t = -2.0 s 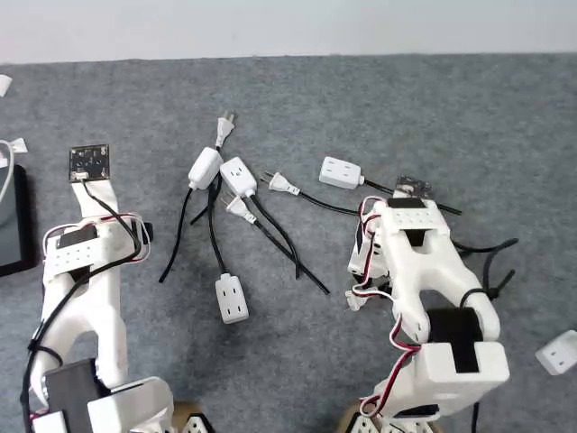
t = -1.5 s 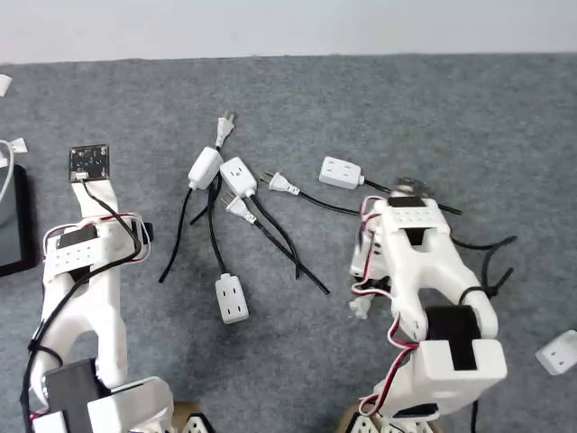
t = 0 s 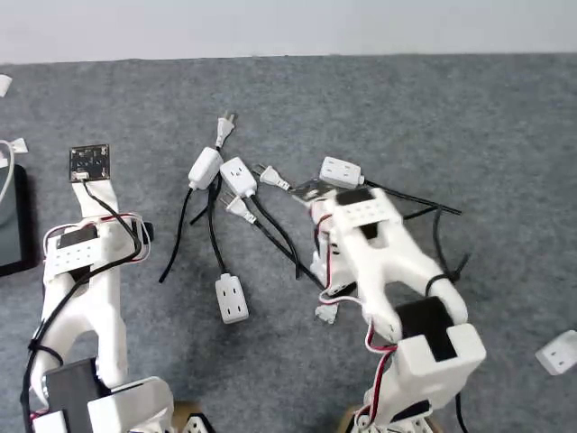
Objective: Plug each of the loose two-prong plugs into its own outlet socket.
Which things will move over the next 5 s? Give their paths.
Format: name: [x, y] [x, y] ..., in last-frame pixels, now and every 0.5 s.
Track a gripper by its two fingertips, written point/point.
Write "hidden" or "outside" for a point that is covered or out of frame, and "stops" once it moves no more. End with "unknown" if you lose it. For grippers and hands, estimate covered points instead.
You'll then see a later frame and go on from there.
white two-prong plug: [329, 311] [327, 310] [325, 309] [336, 313] [373, 306] [393, 301] stops
right gripper: [340, 297]/[351, 294] [337, 299]/[348, 296] [336, 299]/[348, 296] [340, 302]/[352, 297] [370, 301]/[384, 292] [386, 300]/[405, 287] [384, 296]/[406, 283] [383, 294]/[406, 281] [382, 296]/[406, 282] [384, 299]/[404, 286] [387, 301]/[401, 291]

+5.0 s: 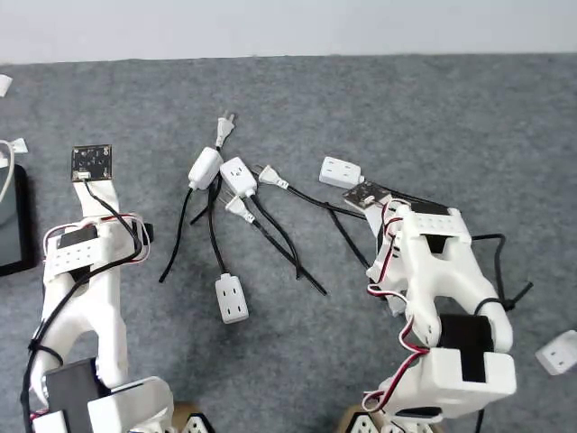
white two-prong plug: [395, 303] [404, 282] [387, 263] [301, 255] [266, 253] [256, 254] [250, 256] [243, 261] [236, 270] [231, 277] [229, 278]
left gripper: [104, 262]/[122, 259] [105, 260]/[123, 257] [109, 257]/[127, 256] [124, 251]/[142, 256] [136, 250]/[152, 258] [147, 260]/[161, 271] [147, 272]/[162, 281] [137, 269]/[153, 276] [134, 269]/[150, 275] [130, 269]/[147, 274] [126, 269]/[144, 273]
right gripper: [387, 301]/[401, 291] [396, 282]/[411, 273] [380, 266]/[395, 257] [295, 259]/[308, 249] [261, 257]/[273, 246] [250, 259]/[262, 248] [244, 260]/[256, 250] [237, 264]/[250, 255] [230, 274]/[242, 264] [225, 280]/[237, 270] [223, 282]/[236, 272]

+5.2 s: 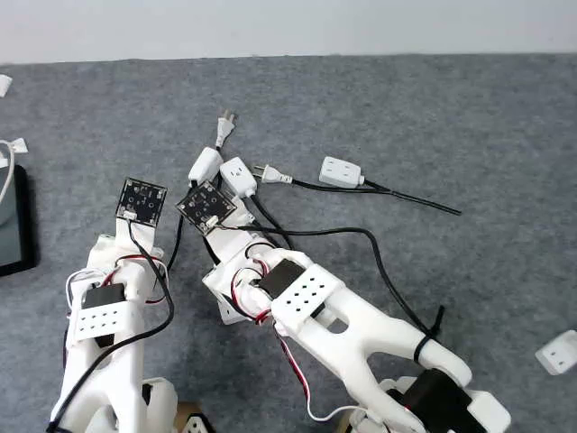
white two-prong plug: [228, 279] [231, 289] [231, 293] [225, 293] [286, 253] [464, 267] [534, 320] [514, 313] [494, 306] stops
white outlet socket: [232, 299] [234, 303] [234, 308] [222, 316] [281, 266] hidden hidden hidden hidden [508, 323] [508, 323]
left gripper: [124, 269]/[142, 272] [124, 269]/[142, 272] [124, 269]/[142, 272] [111, 268]/[129, 270] stops
right gripper: [223, 282]/[235, 272] [227, 291]/[240, 281] [226, 296]/[239, 286] [219, 297]/[232, 287] [279, 256]/[295, 250] [458, 263]/[473, 269] [532, 311]/[543, 327] [507, 265]/[526, 276] [481, 219]/[508, 226] [382, 172]/[411, 164] [338, 182]/[360, 156]

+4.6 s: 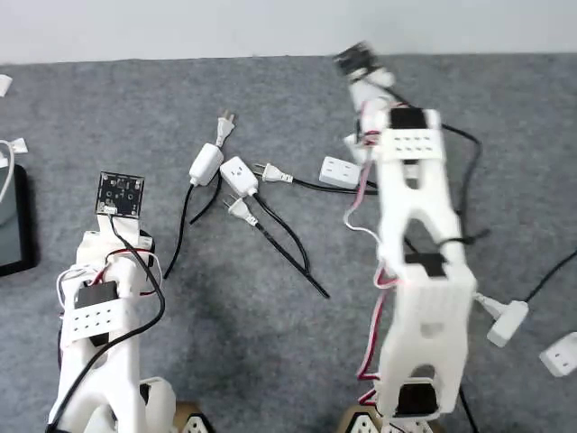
white outlet socket: [341, 172] [341, 172] [340, 171] hidden hidden [282, 254] [257, 290] stops
left gripper: [114, 266]/[133, 268] [114, 266]/[133, 268] [114, 266]/[133, 268] [114, 266]/[133, 268] [114, 266]/[133, 268] [114, 266]/[133, 268] [117, 267]/[136, 268] [132, 269]/[151, 270] [147, 272]/[167, 272] [221, 288]/[251, 293] [232, 289]/[270, 291]
right gripper: [359, 163]/[388, 151] [333, 187]/[352, 158] [333, 183]/[351, 158] [335, 155]/[356, 139] [325, 162]/[352, 158] [269, 253]/[295, 243] [243, 287]/[270, 277] [243, 280]/[274, 268] [243, 273]/[277, 259] [325, 226]/[358, 221] [325, 226]/[358, 221]

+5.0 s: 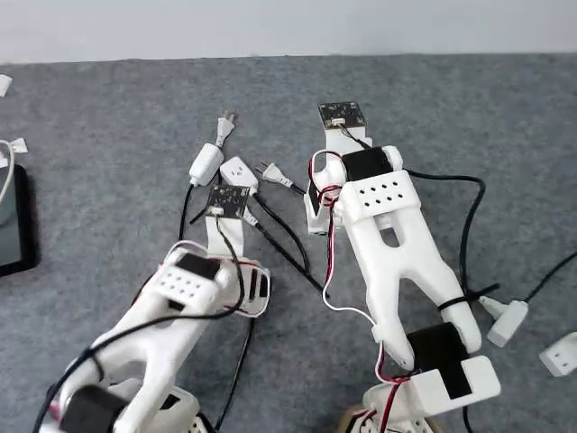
white outlet socket: [255, 290] [240, 288] [225, 286] [208, 283] [204, 282] stops
white two-prong plug: [241, 211] [241, 211] [241, 211] [241, 211] [241, 211] [241, 211] [240, 210] [239, 210] [257, 218] [303, 238] [348, 258]
left gripper: [232, 289]/[270, 291] [220, 286]/[254, 288] [208, 284]/[239, 285] [194, 281]/[222, 281] [189, 280]/[217, 281] stops
right gripper: [325, 226]/[358, 221] [325, 236]/[357, 229] [324, 246]/[355, 238] [320, 261]/[352, 251] [313, 284]/[340, 271] [317, 298]/[340, 283] [321, 291]/[337, 280] [322, 287]/[334, 278] [343, 289]/[354, 281] [397, 296]/[406, 288] [451, 303]/[458, 294]

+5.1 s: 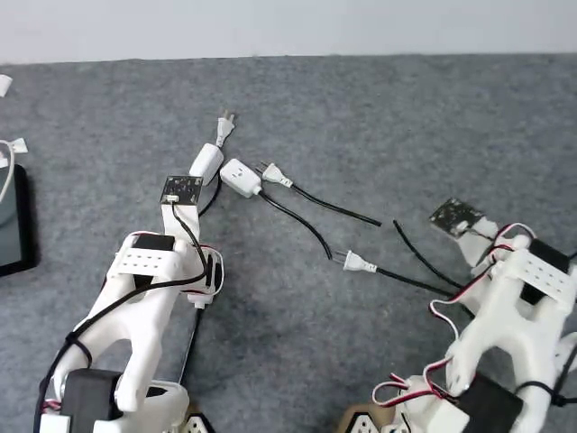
white two-prong plug: [357, 262] [357, 264] [357, 264] [357, 264] [345, 265] [338, 271] [335, 275] [332, 283] [325, 298] [325, 303] [355, 273]
right gripper: [462, 304]/[469, 295] [433, 278]/[457, 282] [377, 263]/[398, 279] [365, 262]/[383, 279] [361, 263]/[372, 276] [354, 266]/[363, 277] [345, 267]/[355, 279] [341, 275]/[353, 285] [330, 288]/[343, 294] [329, 289]/[342, 292] [348, 266]/[362, 267]

